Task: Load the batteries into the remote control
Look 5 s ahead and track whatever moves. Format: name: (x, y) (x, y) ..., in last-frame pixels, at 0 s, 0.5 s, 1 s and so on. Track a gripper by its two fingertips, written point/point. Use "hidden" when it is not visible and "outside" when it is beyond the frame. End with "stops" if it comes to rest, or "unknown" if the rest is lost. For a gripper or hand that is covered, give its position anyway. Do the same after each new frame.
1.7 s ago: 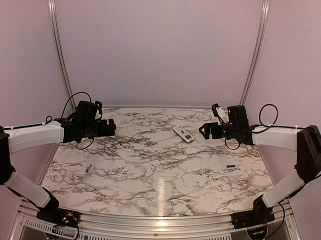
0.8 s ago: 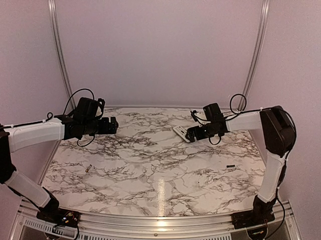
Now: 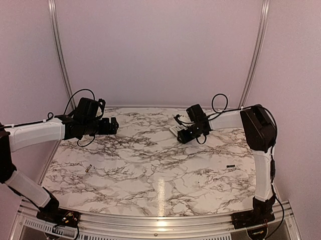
white remote control: (181, 134) (165, 151) (149, 168) (150, 169) stops
black battery: (231, 166) (231, 166) (231, 166) (231, 166) (231, 166) (231, 166) (231, 166) (230, 166) (226, 166) (222, 167) (223, 167)
left gripper: (117, 128)/(119, 125) (117, 128)/(119, 124) (117, 127)/(118, 124) (131, 144)/(134, 141) (141, 153)/(145, 150) (143, 149)/(147, 146) stops
right gripper: (178, 140)/(183, 134) (165, 157)/(169, 150) (151, 174)/(156, 166) (178, 164)/(178, 159) (206, 159)/(205, 156) (226, 164)/(227, 159) (227, 167)/(228, 163) (226, 166)/(228, 163) (224, 164)/(226, 161) (218, 164)/(221, 162) (217, 167)/(220, 165)

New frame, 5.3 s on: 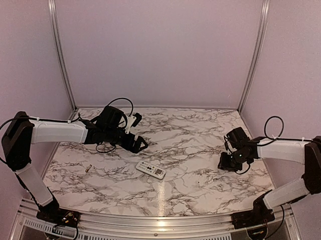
white remote control: (150, 170) (150, 170) (150, 170) (150, 170) (150, 170) (150, 170) (149, 171) (134, 142) (128, 130) (125, 128) (131, 135)
black battery: (223, 168) (228, 168) (225, 168) (215, 168) (205, 170) (204, 169) (201, 168) (180, 167) hidden hidden (160, 169)
left gripper: (145, 148)/(148, 145) (145, 148)/(148, 145) (144, 149)/(148, 146) (143, 151)/(147, 148) (146, 175)/(147, 160) (150, 178)/(149, 163) (151, 177)/(151, 167) (139, 146)/(135, 139) (134, 130)/(129, 127) (131, 127)/(126, 124) (136, 135)/(133, 131)
right gripper: (219, 168)/(222, 167) (227, 169)/(230, 168) (223, 169)/(226, 168) (214, 169)/(216, 168) (203, 170)/(206, 169) (202, 169)/(204, 168) (200, 168)/(202, 167) (179, 167)/(181, 166) (161, 169)/(163, 167) (157, 171)/(158, 167) (160, 152)/(153, 146)

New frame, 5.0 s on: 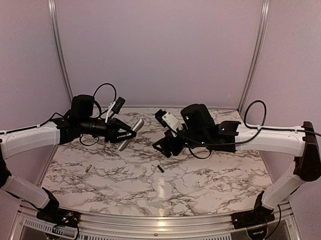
white remote control: (131, 135) (137, 154) (138, 168) (140, 173) (142, 170) (152, 145) (158, 139) (164, 135) stops
remote battery cover: hidden (129, 162) (129, 175) (131, 180) (132, 177) (144, 152) (151, 145) (157, 139) stops
left gripper: (136, 136)/(133, 131) (139, 156)/(140, 149) (139, 171)/(142, 161) (139, 176)/(145, 165) (136, 170)/(143, 159) (130, 133)/(136, 125) (137, 138)/(139, 133) (143, 142)/(143, 140) (146, 142)/(145, 140) (149, 142)/(148, 140) (150, 140)/(150, 139)
right gripper: (160, 152)/(153, 145) (155, 156)/(157, 133) (153, 171)/(149, 145) (150, 178)/(147, 159) (150, 173)/(152, 158) (156, 146)/(163, 135) (161, 139)/(165, 132) (166, 132)/(167, 130) stops

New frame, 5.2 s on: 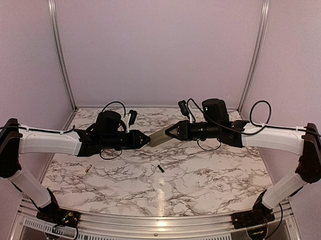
white remote control: (164, 135) (164, 137) (164, 138) (163, 139) (162, 139) (162, 139) (163, 140) (162, 140) (160, 146) (156, 154) (154, 153)
remote battery cover: (157, 139) (157, 141) (157, 141) (155, 142) (155, 142) (155, 142) (155, 143) (155, 144) (153, 150) (150, 161) (149, 161)
left gripper: (151, 140)/(150, 139) (152, 141)/(151, 139) (152, 141)/(152, 139) (151, 140)/(150, 139) (150, 142)/(149, 141) (150, 142)/(150, 141) (152, 142)/(152, 140) (152, 141)/(152, 139) (150, 148)/(150, 146) (152, 159)/(151, 157) (154, 158)/(153, 155)
right gripper: (165, 132)/(167, 130) (165, 134)/(167, 132) (165, 134)/(167, 132) (165, 135)/(166, 133) (165, 135)/(166, 133) (165, 135)/(166, 133) (166, 136)/(167, 134) (166, 136)/(167, 134) (164, 142)/(165, 139) (160, 150)/(161, 147) (157, 145)/(158, 142)

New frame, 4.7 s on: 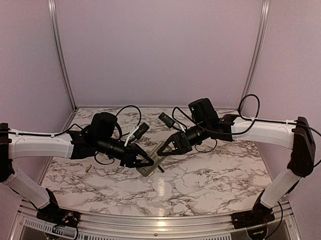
white remote control: (154, 158) (154, 148) (153, 136) (155, 140) (157, 157) (154, 163) (150, 167) stops
remote battery cover: (148, 166) (150, 157) (150, 147) (153, 150) (155, 165) (152, 171) (149, 175) stops
left gripper: (153, 164)/(152, 160) (154, 152)/(153, 150) (153, 141)/(152, 139) (148, 138)/(147, 135) (142, 148)/(134, 134) (147, 172)/(141, 155) (151, 182)/(148, 168) (151, 179)/(149, 171) (150, 179)/(149, 171) (148, 176)/(147, 169) (149, 173)/(147, 167)
right gripper: (157, 154)/(159, 151) (156, 137)/(158, 135) (153, 129)/(155, 127) (155, 132)/(157, 130) (155, 149)/(157, 148) (151, 156)/(153, 154) (148, 159)/(150, 157) stops

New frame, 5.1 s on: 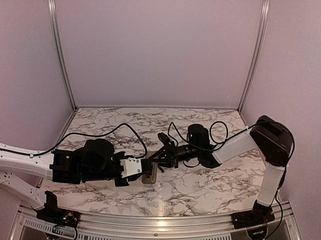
white remote control: (150, 167) (151, 166) (153, 166) (160, 162) (168, 157) (173, 157) (176, 158) (182, 158) (186, 159) (190, 159) (191, 160)
remote battery cover: (149, 174) (149, 174) (139, 180) (122, 174) (116, 172) stops
left gripper: (149, 173)/(147, 167) (148, 175)/(147, 169) (146, 174)/(141, 163) (140, 158)/(133, 151) (140, 153)/(135, 150) (141, 156)/(140, 152) (138, 157)/(139, 153) (142, 162)/(144, 158) (156, 167)/(156, 161) (164, 169)/(162, 160) (162, 171)/(162, 164)
right gripper: (148, 160)/(150, 157) (150, 158)/(152, 156) (152, 158)/(154, 156) (160, 154)/(162, 153) (167, 150)/(169, 148) (172, 150)/(174, 148) (175, 151)/(177, 149) (181, 152)/(183, 150) (185, 152)/(187, 151) (189, 152)/(191, 150) (190, 153)/(192, 151)

